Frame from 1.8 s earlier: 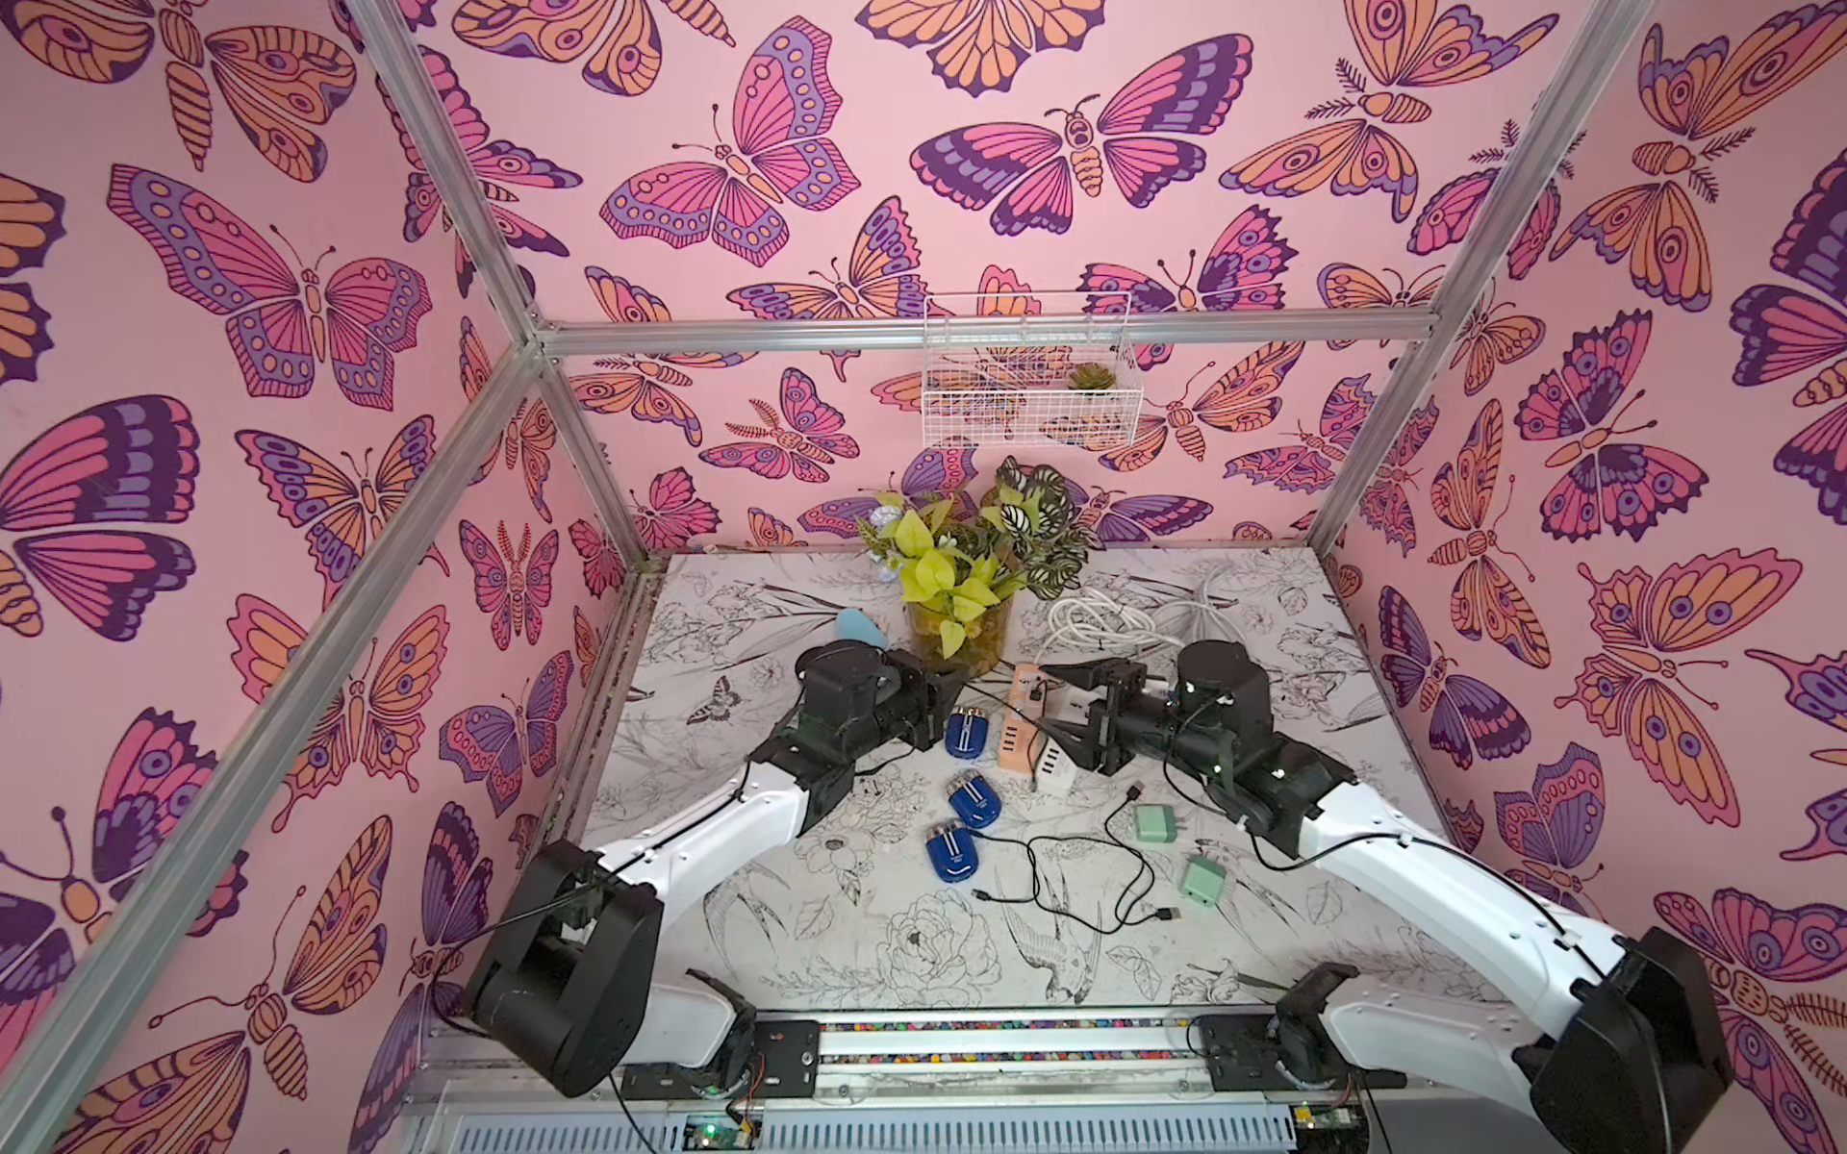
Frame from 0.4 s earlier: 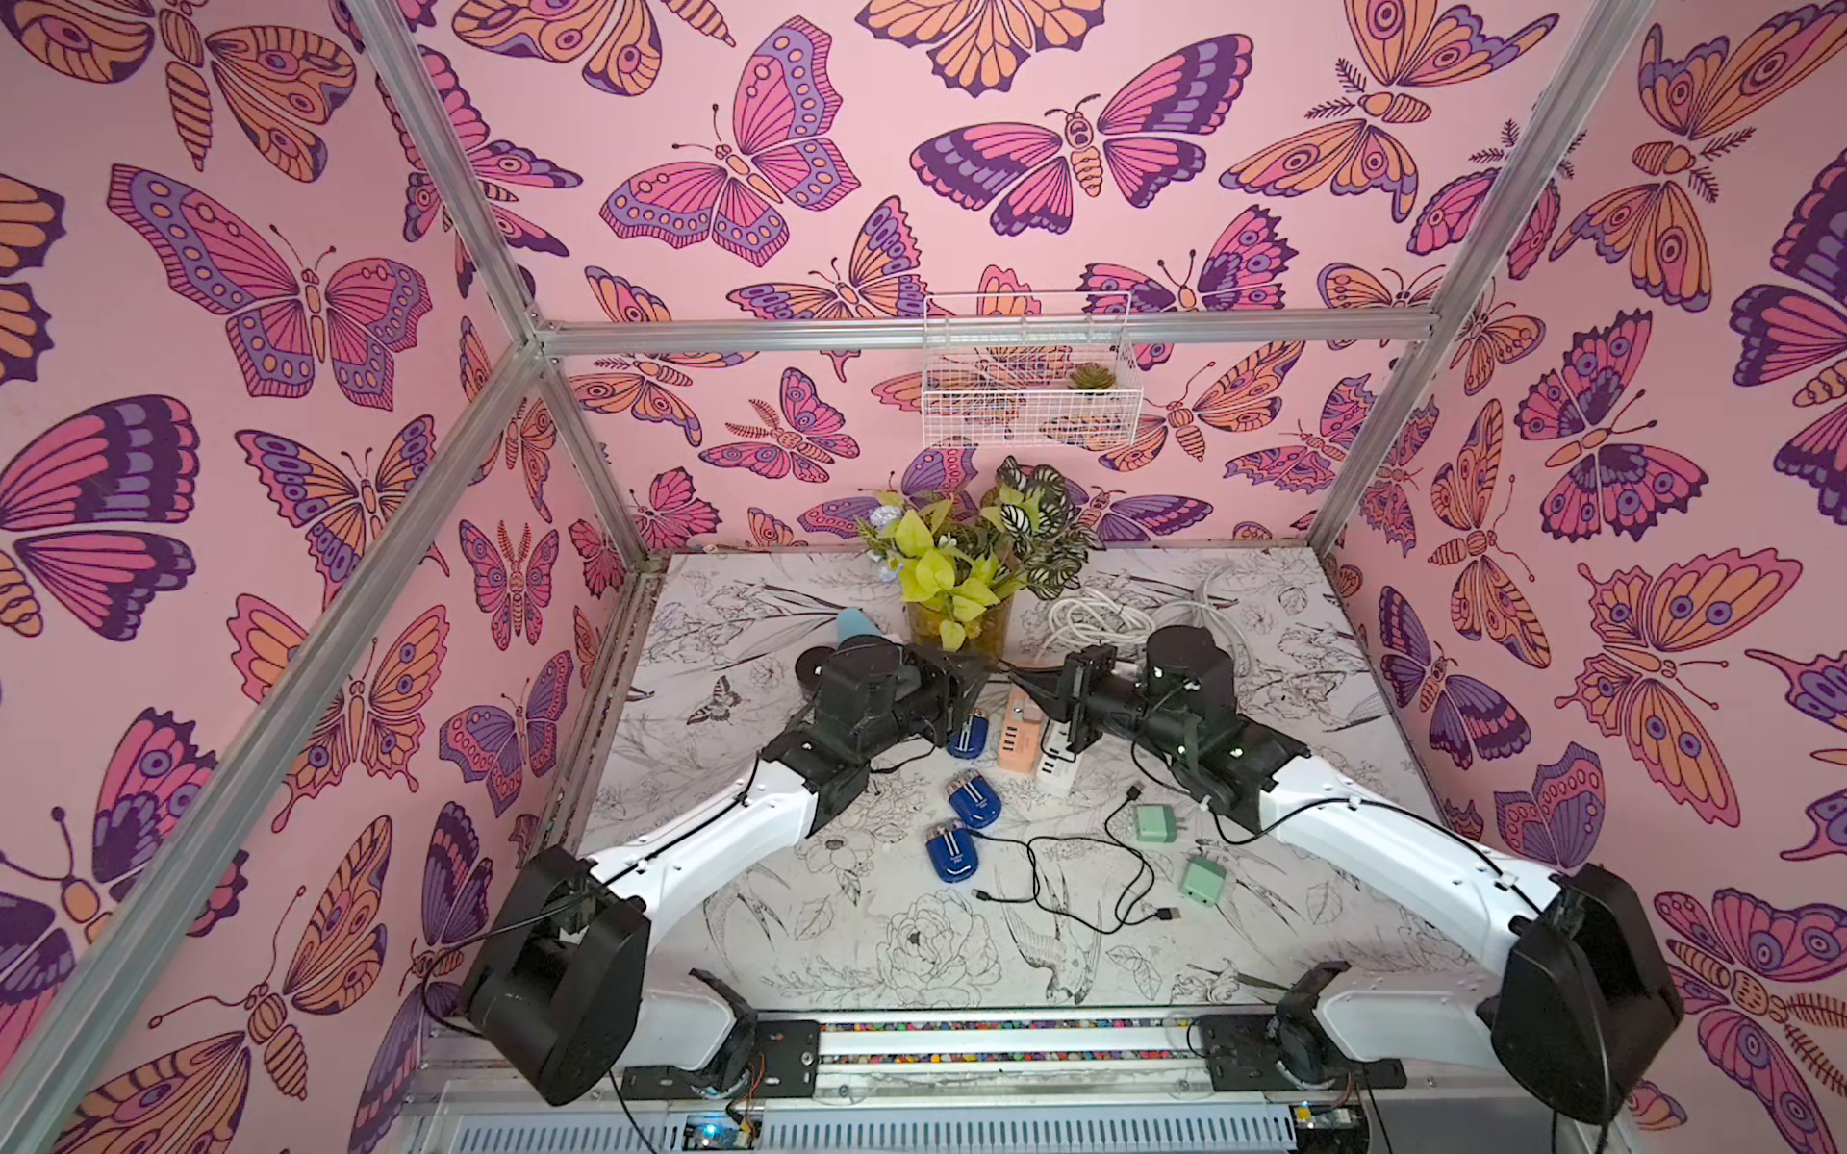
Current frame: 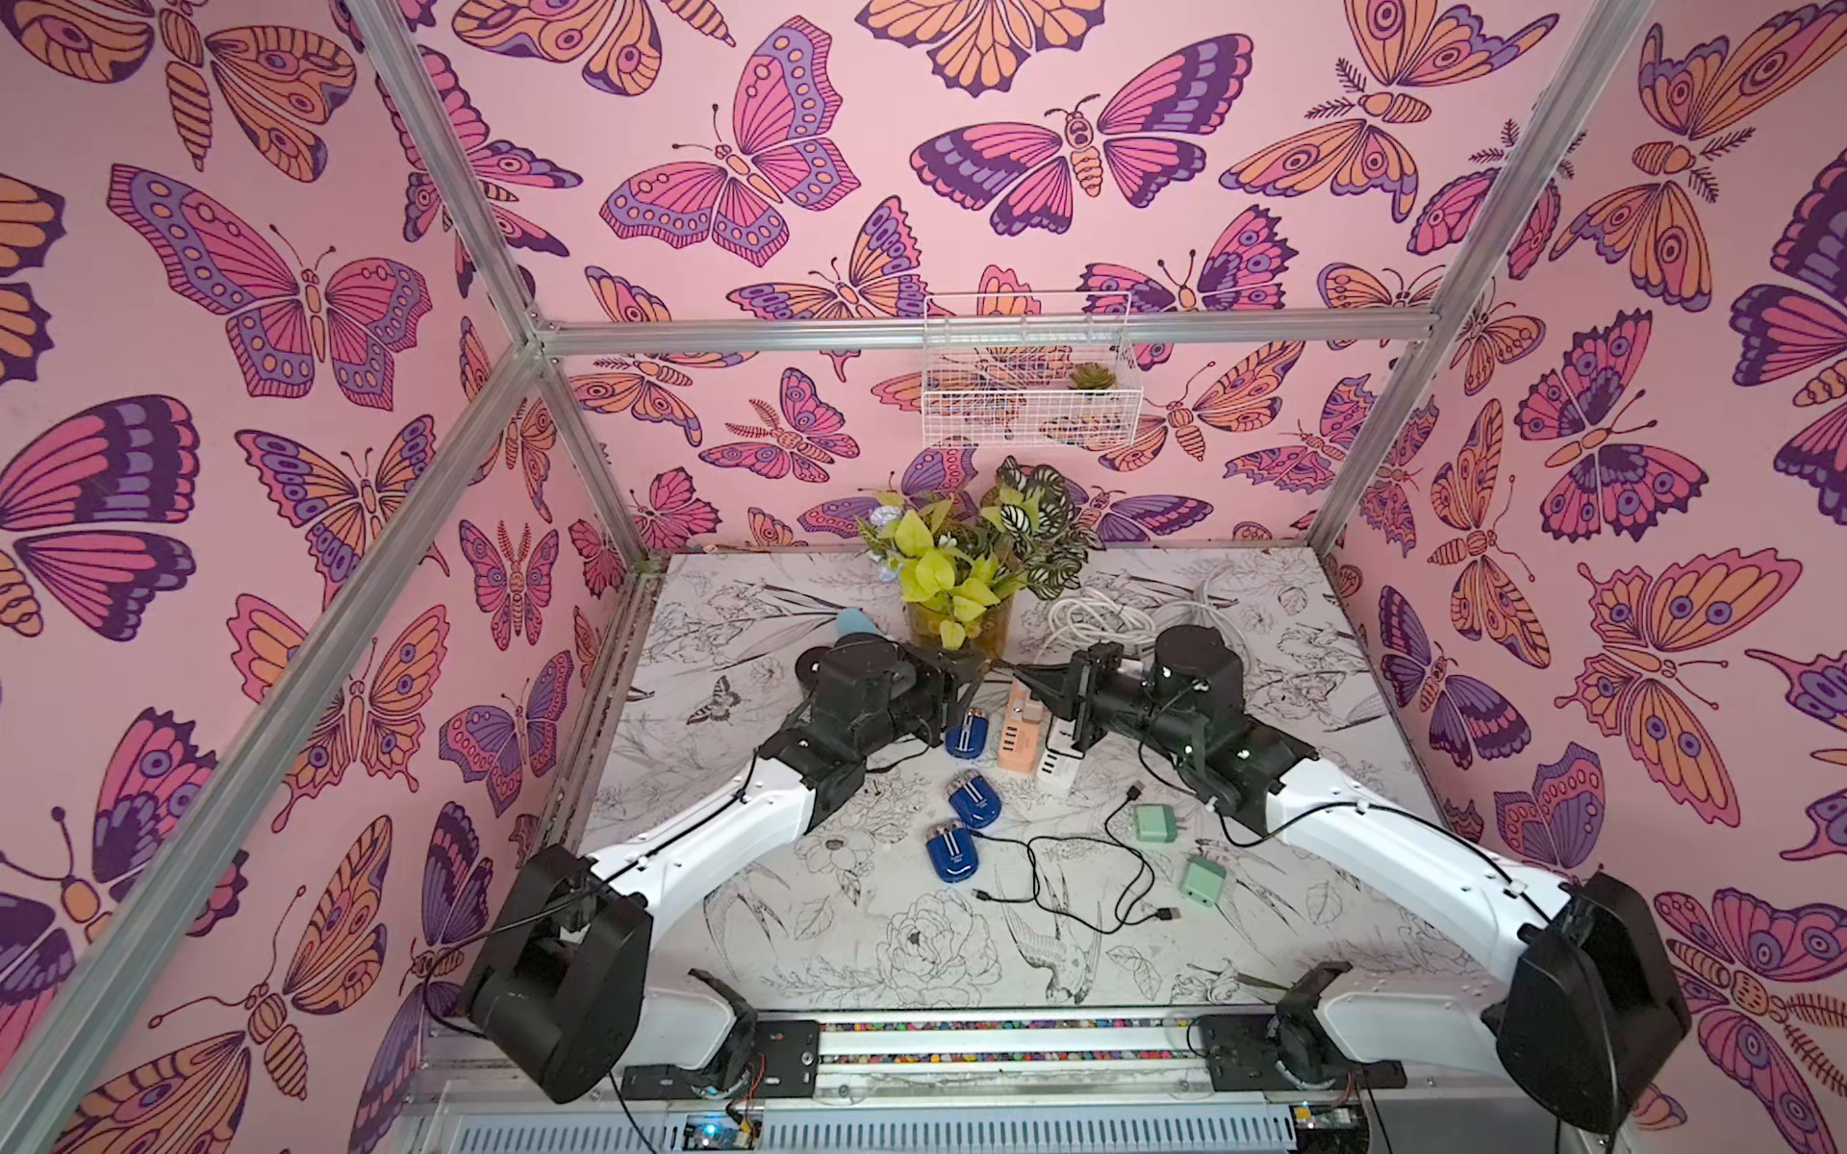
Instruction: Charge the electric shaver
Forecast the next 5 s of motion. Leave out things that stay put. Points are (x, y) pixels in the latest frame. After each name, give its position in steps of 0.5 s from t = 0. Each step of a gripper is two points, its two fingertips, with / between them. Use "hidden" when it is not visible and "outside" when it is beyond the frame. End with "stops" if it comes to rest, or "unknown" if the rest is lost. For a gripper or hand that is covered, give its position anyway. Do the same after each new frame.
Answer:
short black charging cable: (1019, 687) (1017, 688) (1016, 690) (1015, 690) (1013, 692) (1013, 692) (1015, 694) (1029, 703) (1043, 709) stops
robot's left gripper: (980, 675)/(982, 654) (977, 681)/(978, 654) (984, 675)/(984, 664) (985, 667)/(985, 666) (987, 670)/(987, 668) (987, 670)/(988, 668) (987, 670)/(987, 668) (972, 698)/(977, 663) (930, 760)/(973, 736) (936, 730)/(990, 731) (948, 732)/(985, 732)
robot's right gripper: (1016, 668)/(1016, 670) (1016, 684)/(1016, 686) (1009, 685)/(1009, 686) (1008, 679)/(1007, 688) (996, 679)/(996, 699) (991, 677)/(990, 689) (990, 678)/(990, 683) (999, 690)/(1000, 694) (1033, 737)/(1034, 740) (1057, 721)/(1058, 724) (1060, 719)/(1061, 723)

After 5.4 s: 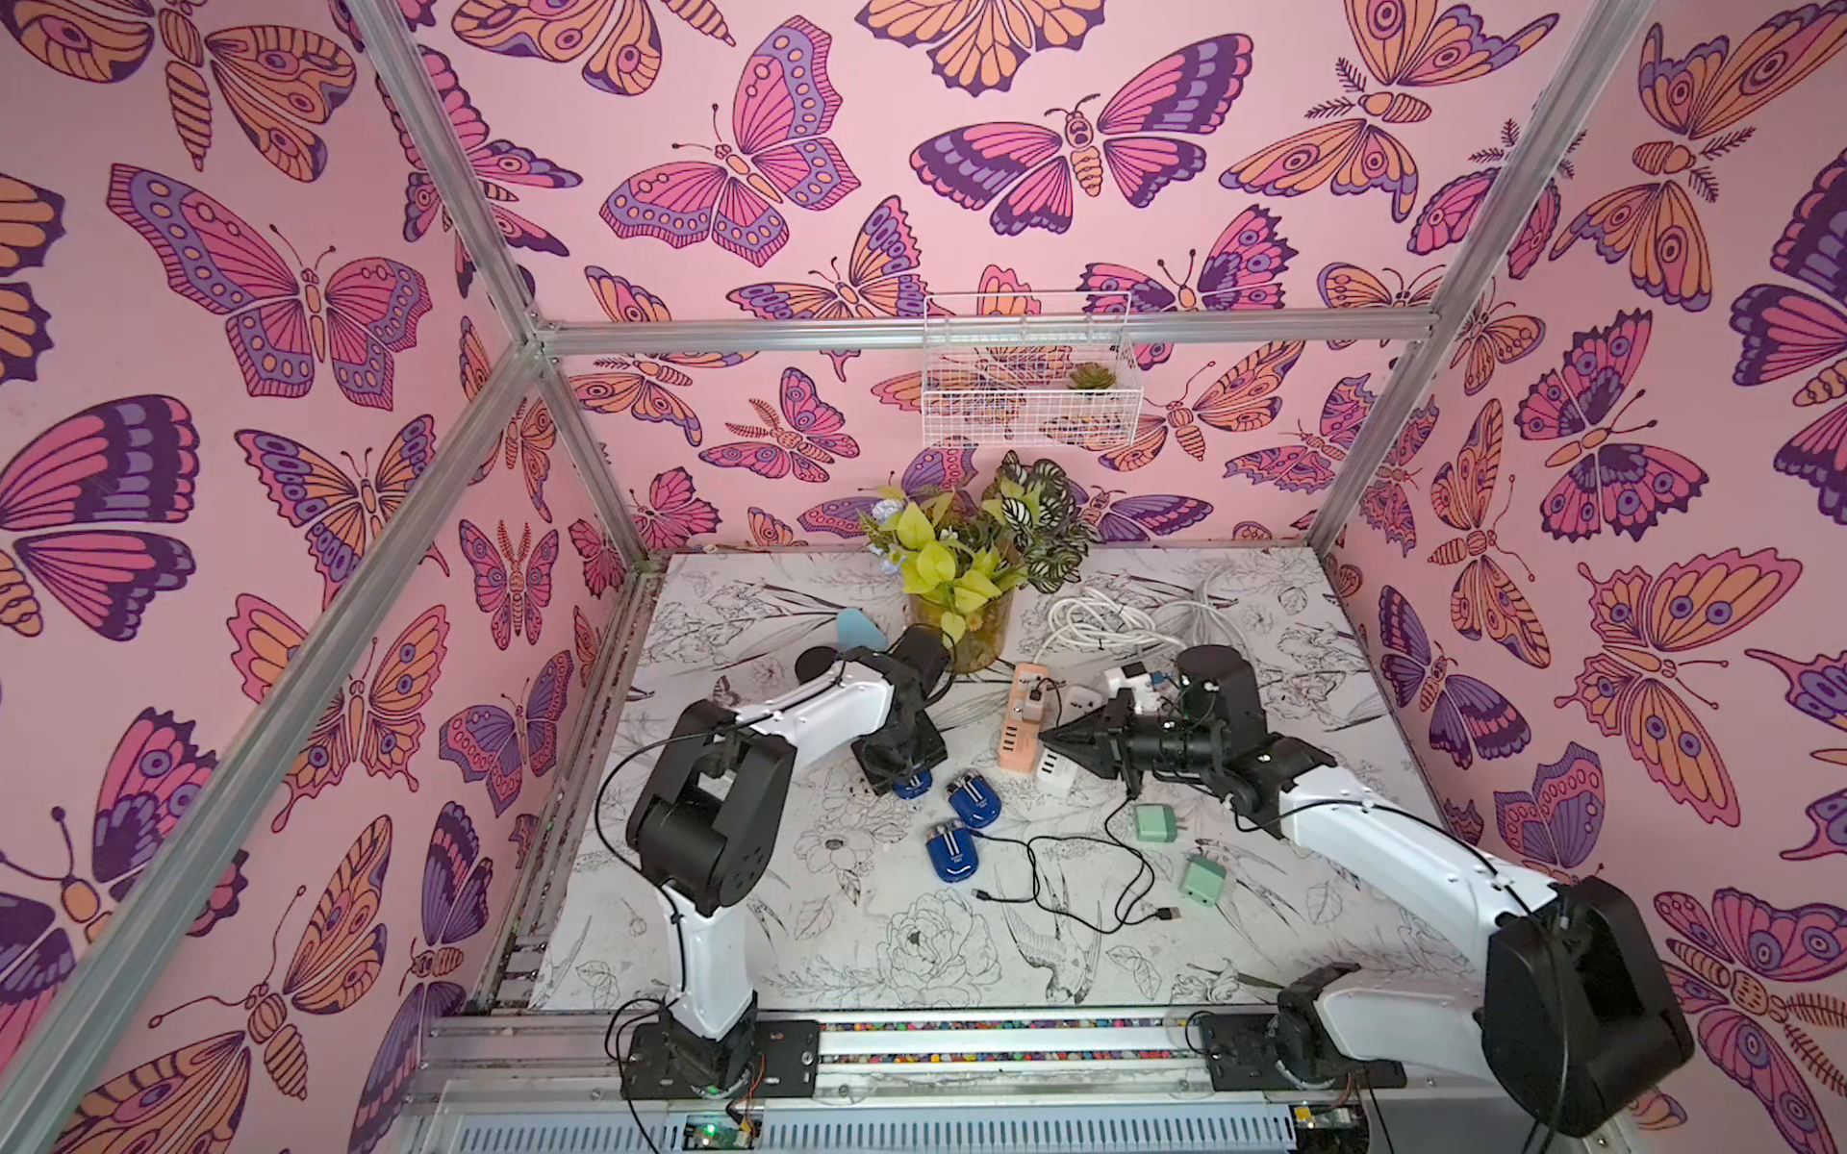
blue electric shaver: (906, 776) (888, 746) (881, 732) stops
short black charging cable: (1048, 710) (1015, 724) (992, 733) stops
robot's left gripper: (893, 787)/(928, 767) (875, 760)/(893, 722) (881, 759)/(892, 717) (883, 761)/(892, 719) (886, 761)/(894, 719) (888, 765)/(896, 723) (889, 766)/(894, 724) (890, 766)/(894, 724) (892, 758)/(896, 716) (897, 766)/(901, 723) (892, 752)/(893, 710)
robot's right gripper: (1044, 738)/(1045, 741) (953, 764)/(955, 766) (925, 735)/(927, 736) (914, 739)/(915, 741) (912, 738)/(914, 740) (912, 741)/(914, 743) (913, 742)/(915, 743) (912, 743)/(914, 744) (909, 737)/(911, 738) (903, 739)/(918, 752) (968, 704)/(991, 726)

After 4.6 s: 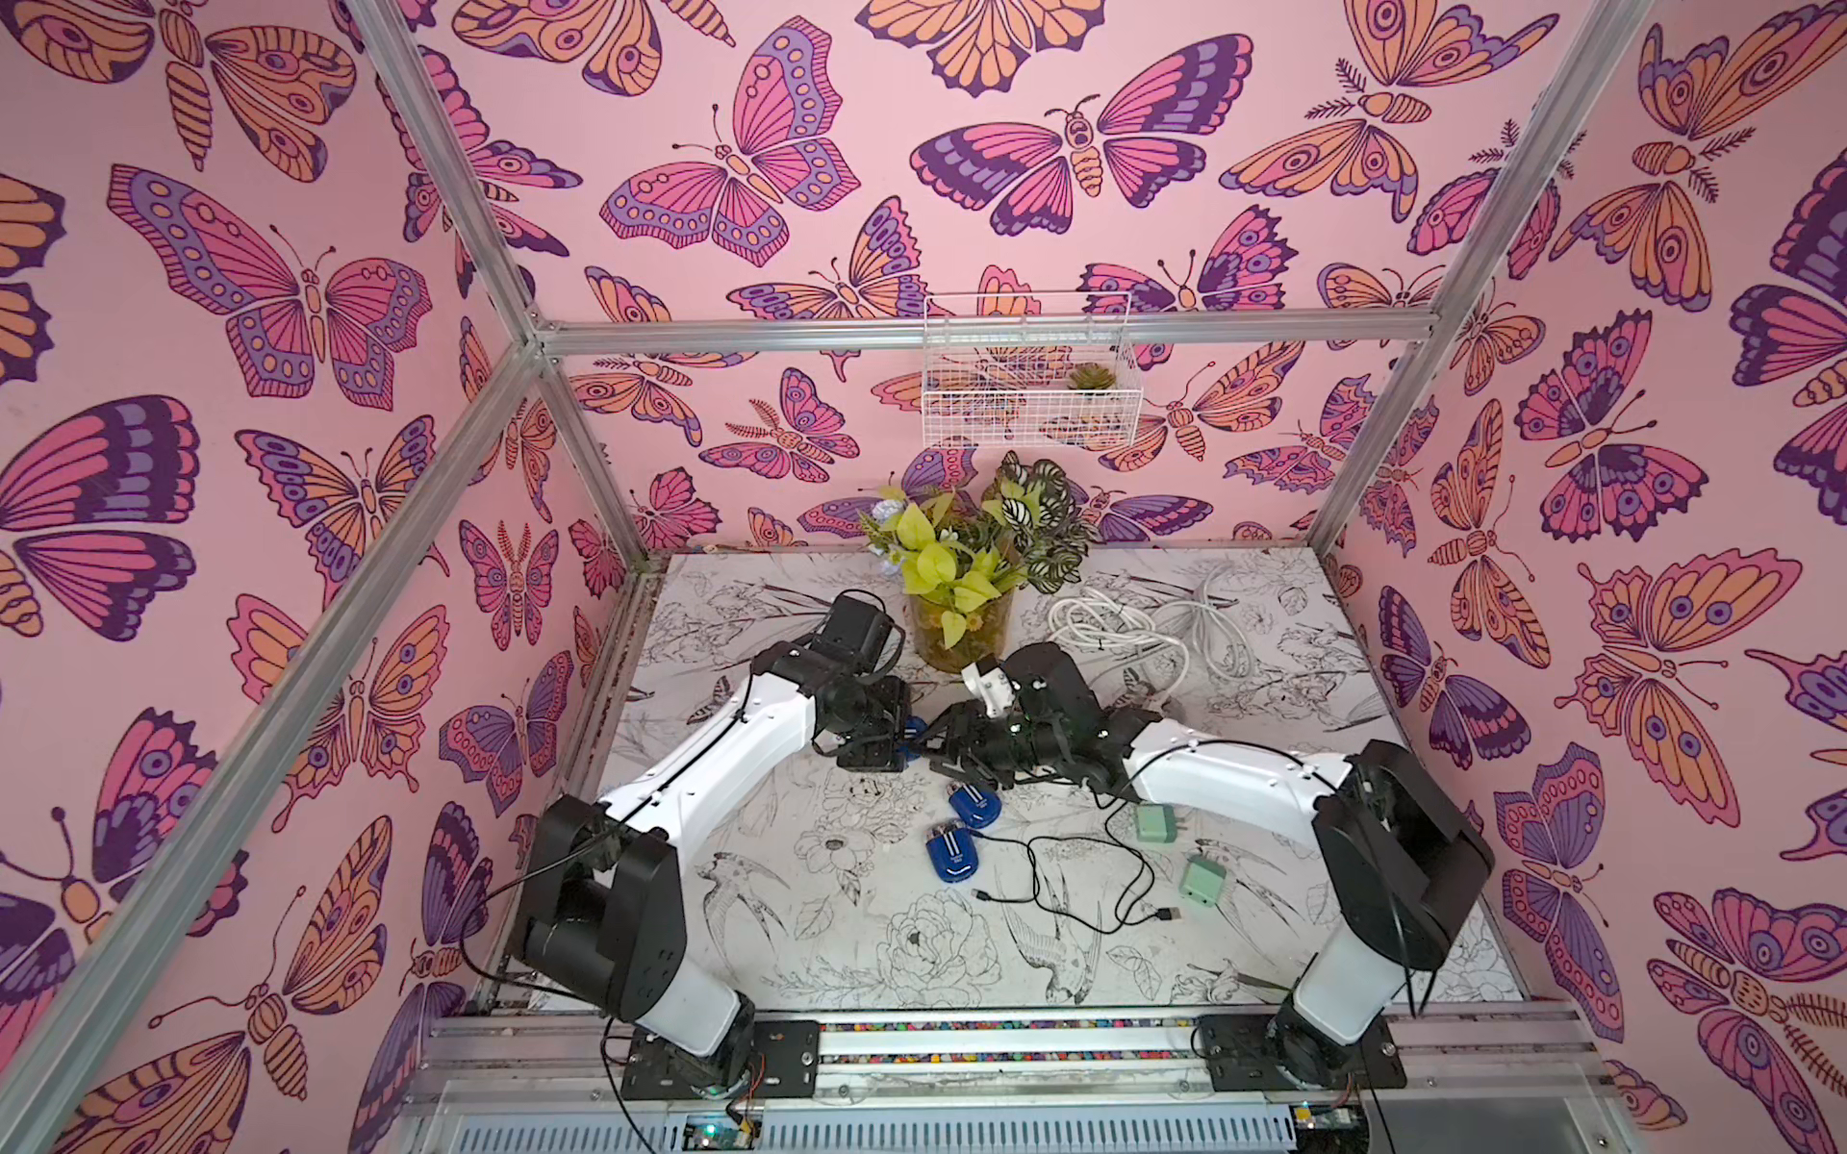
blue electric shaver: (903, 739) (884, 728) (897, 741) (885, 744) (867, 759) (863, 762) hidden hidden hidden (860, 759) (860, 759)
robot's left gripper: (905, 763)/(908, 720) (885, 750)/(885, 708) (896, 763)/(904, 724) (877, 765)/(886, 727) (857, 779)/(869, 736) (856, 781)/(873, 722) (875, 785)/(907, 737) (868, 784)/(900, 739) (875, 781)/(905, 743) (948, 728)/(976, 710) (1087, 735)/(1128, 760)
robot's right gripper: (908, 745)/(930, 763) (995, 694)/(1017, 717) (1045, 708)/(1071, 730) (1056, 719)/(1083, 742) (1084, 739)/(1113, 763) (1150, 772)/(1176, 794) (1126, 771)/(1144, 782) (1124, 787)/(1141, 798) (1136, 795)/(1143, 800) (1147, 744)/(1150, 746) (1139, 743)/(1142, 746)

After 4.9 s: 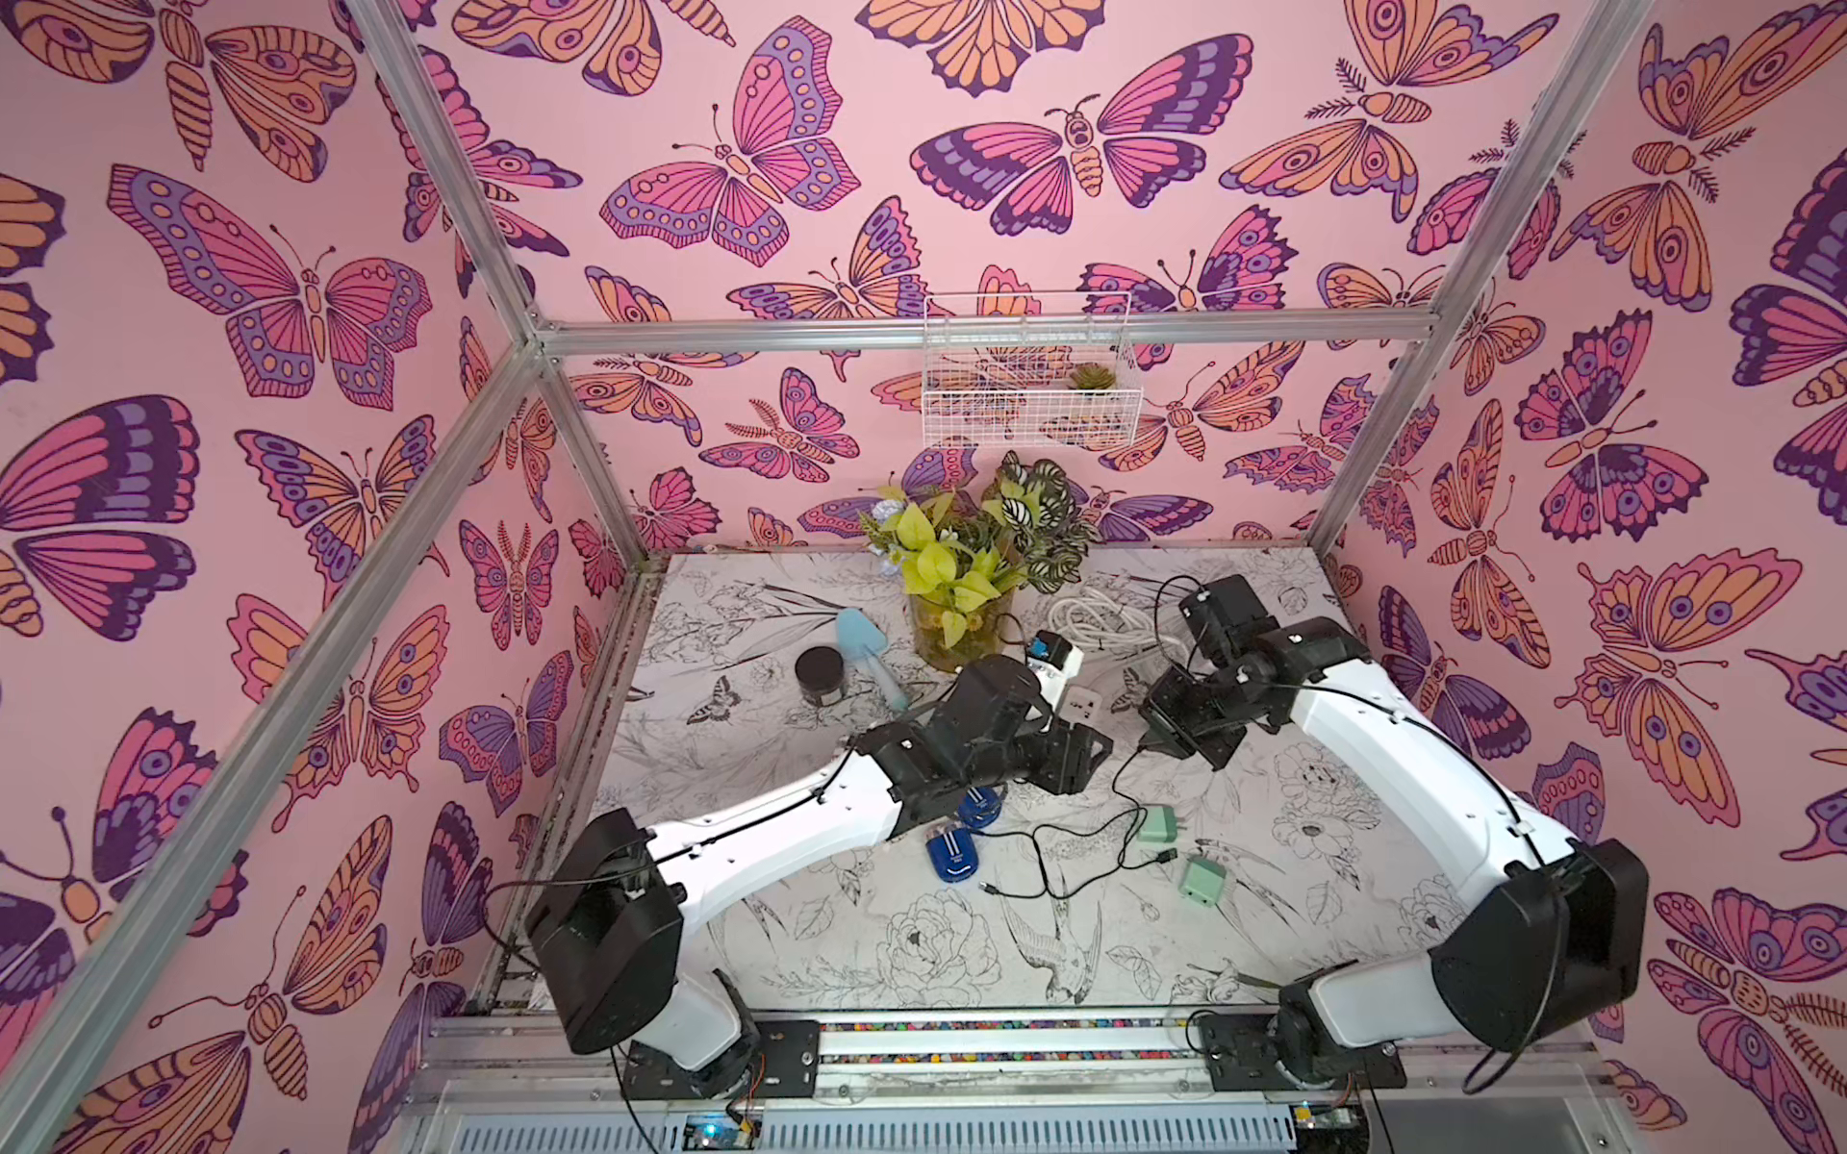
long black USB cable: (1082, 842) (1080, 841) (1076, 834) (1067, 817) (1056, 805) stops
robot's left gripper: (1069, 729)/(1111, 746) (1105, 735)/(1134, 758) (1129, 742)/(1131, 743) (1089, 660)/(1090, 660) (1085, 638)/(1086, 636) (1091, 642)/(1091, 640) (1093, 647)/(1094, 645) (1059, 647)/(1068, 626) (1065, 648)/(1070, 619) (1079, 640)/(1082, 621) (1080, 632)/(1082, 620)
robot's right gripper: (1142, 741)/(1145, 744) (1135, 735)/(1137, 738) (1131, 723)/(1134, 728) (1116, 637)/(1128, 677) (1112, 612)/(1114, 634) (1104, 612)/(1105, 630) (1099, 614)/(1099, 620) (1107, 618)/(1107, 620) (1098, 619)/(1098, 622) stops

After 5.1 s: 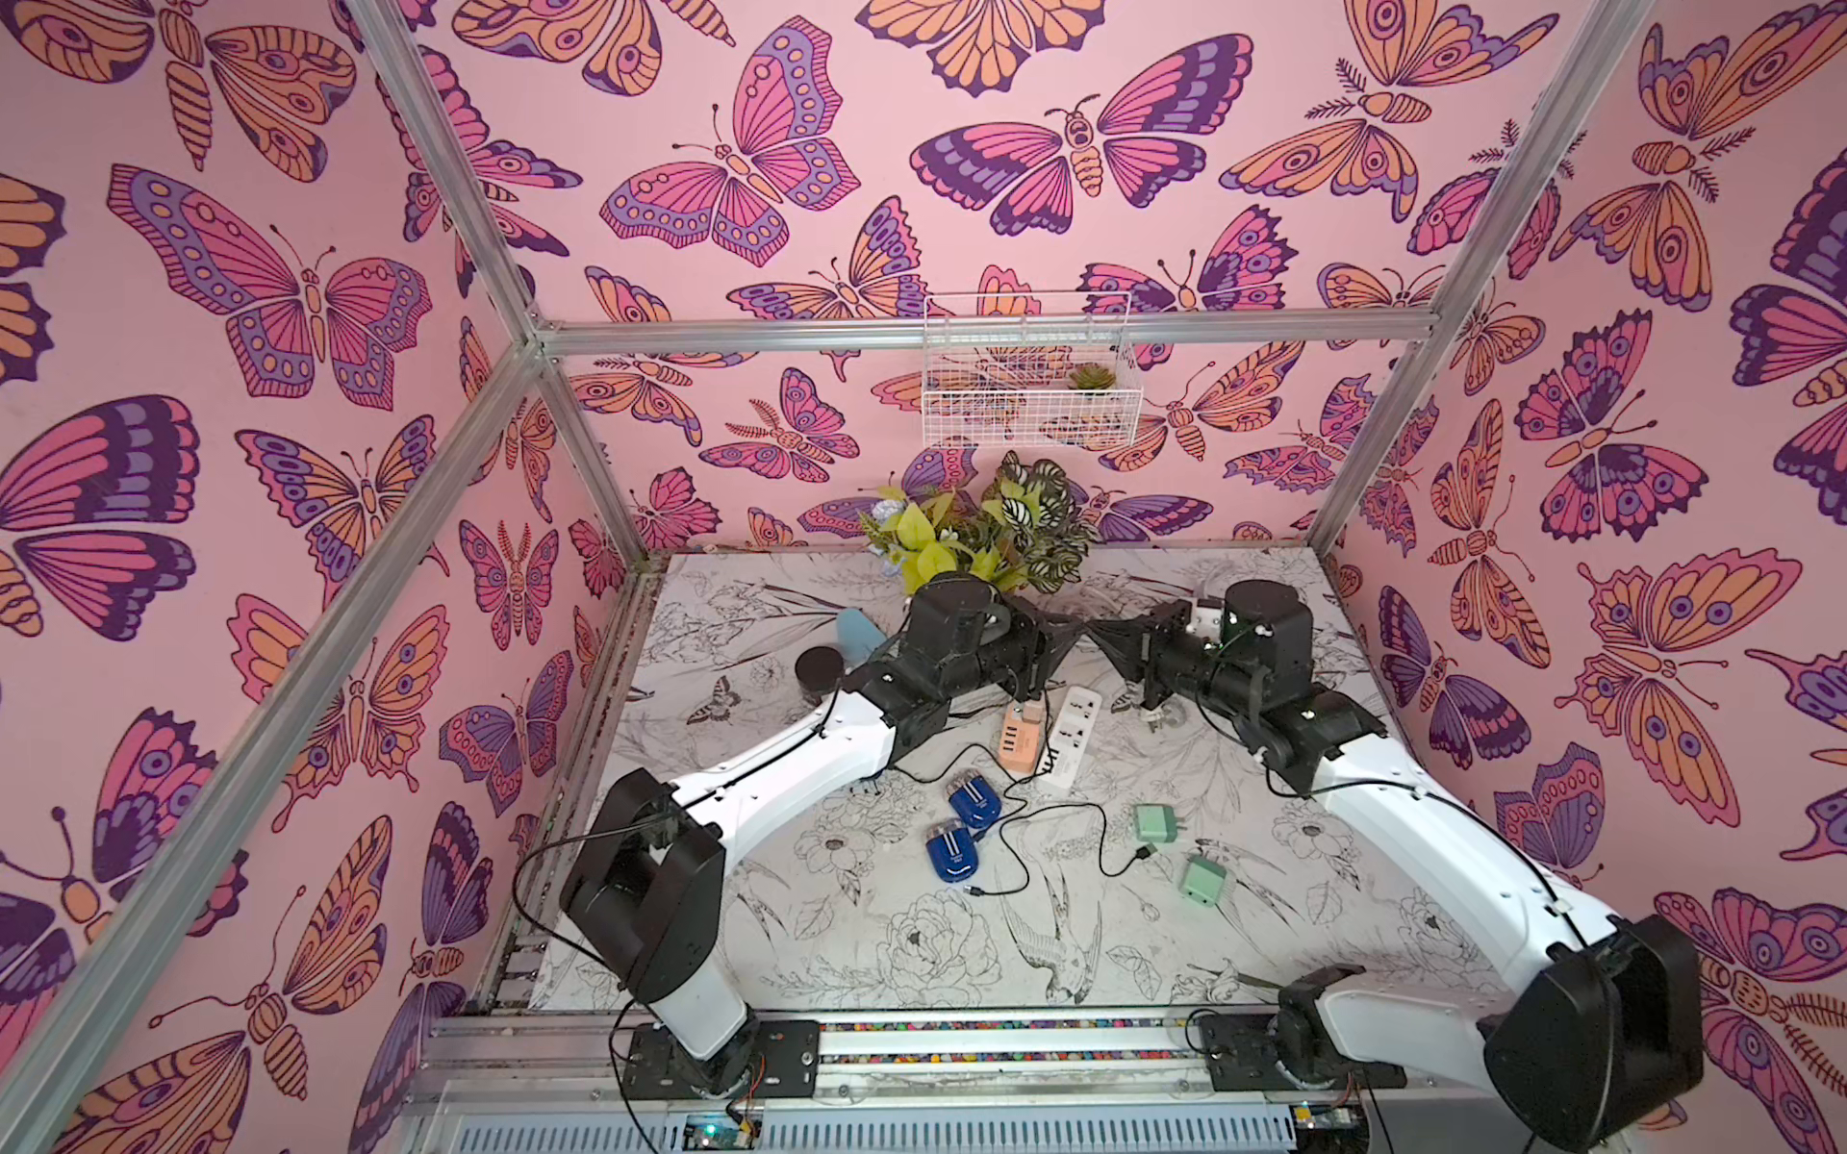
green charger adapter: (1154, 822) (1154, 822) (1154, 822) (1154, 822) (1154, 820) (1154, 816) (1132, 708) (1095, 630) (1078, 624) stops
robot's left gripper: (1080, 630)/(1082, 620) (1079, 630)/(1079, 626) (1037, 678)/(1038, 674) (1034, 677)/(1035, 673) (1028, 671)/(1029, 668) (1027, 671)/(1028, 667) (1029, 666)/(1030, 662) (1038, 637)/(1039, 633) stops
robot's right gripper: (1087, 625)/(1087, 628) (1087, 628)/(1087, 630) (1151, 752)/(1168, 790) (1145, 799)/(1164, 852) (1147, 788)/(1158, 833) (1148, 807)/(1155, 833) (1141, 678)/(1146, 711) (1089, 603)/(1083, 633) (1080, 600)/(1074, 630) stops

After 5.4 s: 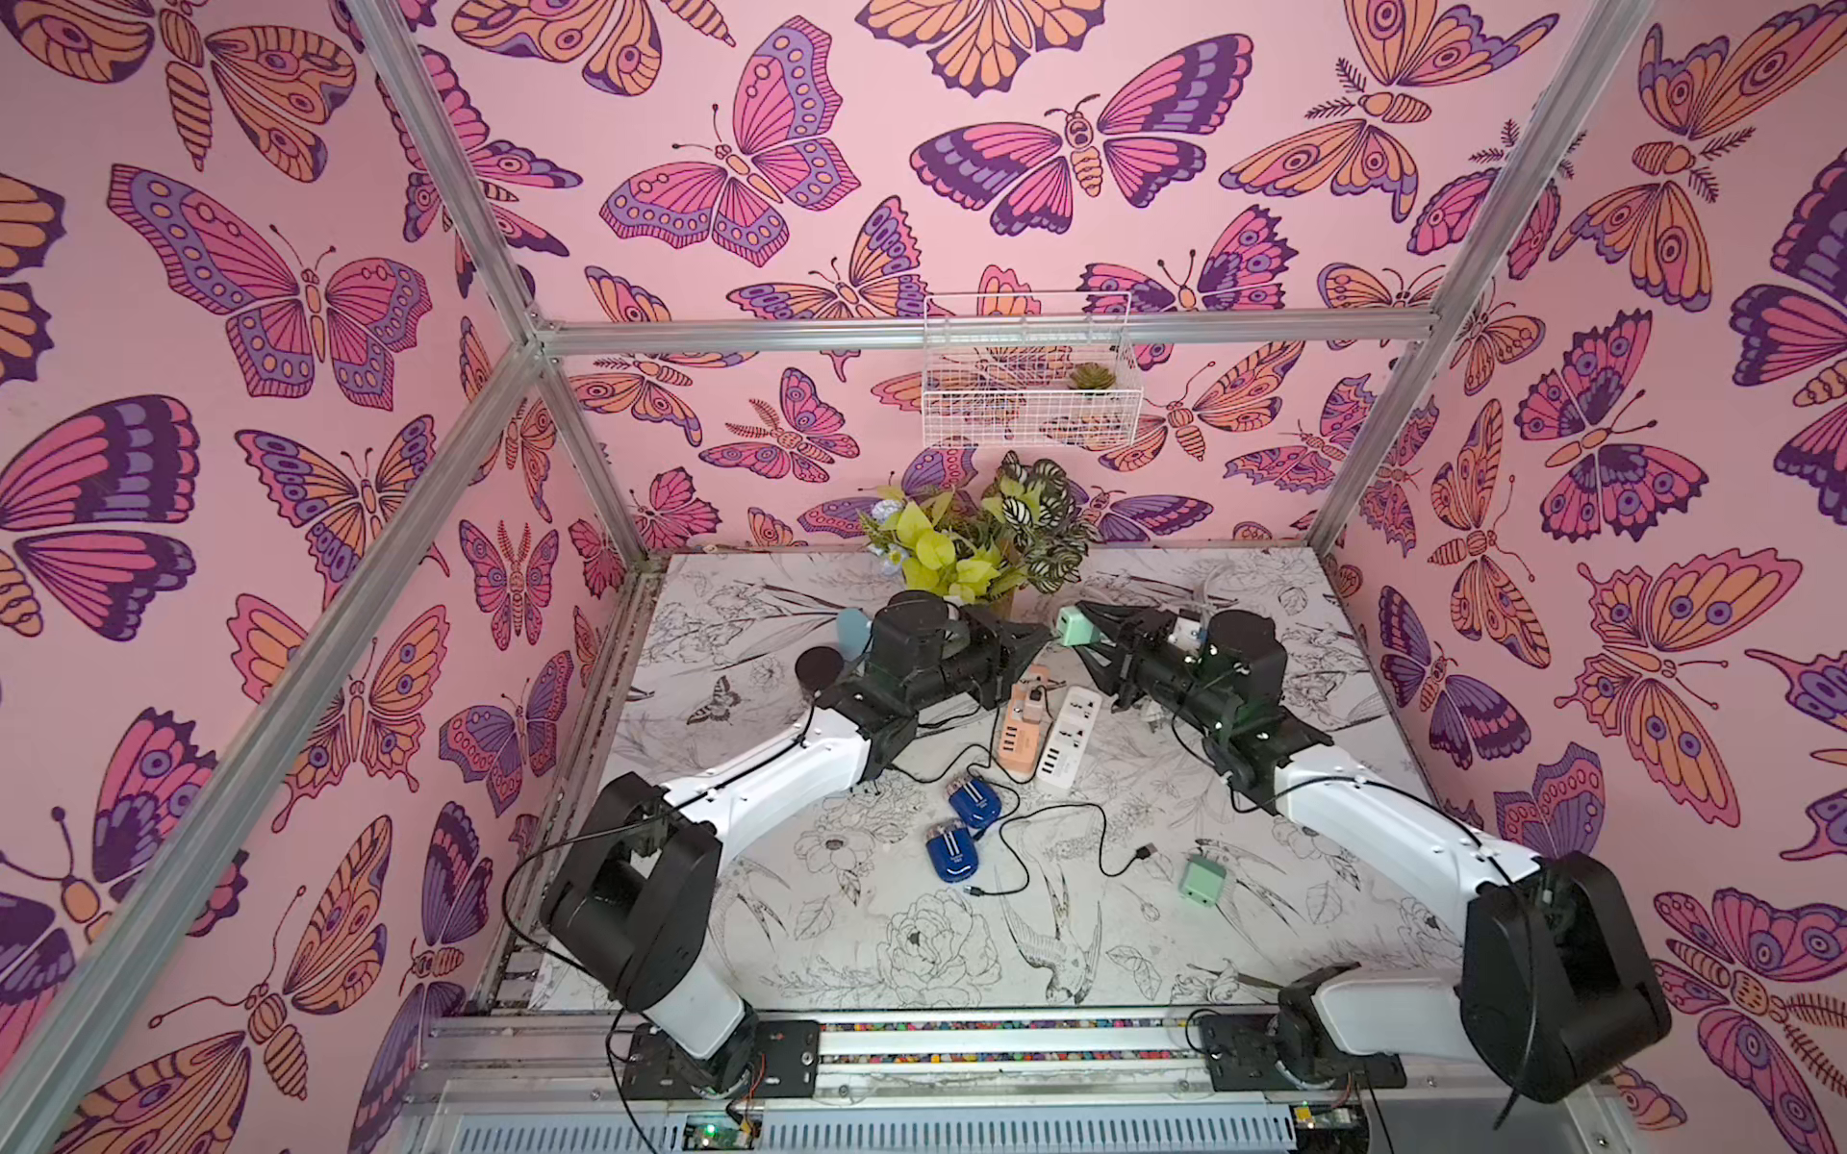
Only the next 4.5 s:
green charger adapter: (1074, 626) (1074, 622) (1074, 619) (1076, 635) (1091, 660) (1104, 679) (1110, 681) (1107, 681) (1096, 682) (1073, 690)
robot's left gripper: (1049, 636)/(1049, 632) (1051, 633)/(1052, 629) (1053, 628)/(1054, 624) (1044, 660)/(1054, 626) (1005, 665)/(1032, 650) (1046, 670)/(1081, 676) (1085, 675)/(1100, 678) (1088, 674)/(1107, 677) (1094, 662)/(1111, 664) (1077, 682)/(1095, 683)
robot's right gripper: (1077, 606)/(1070, 635) (1075, 606)/(1068, 635) (1071, 600)/(1065, 630) (1072, 612)/(1069, 643) (1093, 641)/(1092, 675) (1090, 659)/(1088, 694) (1093, 661)/(1089, 696) (1093, 657)/(1087, 693) (1121, 649)/(1120, 709) (1173, 700)/(1212, 742)

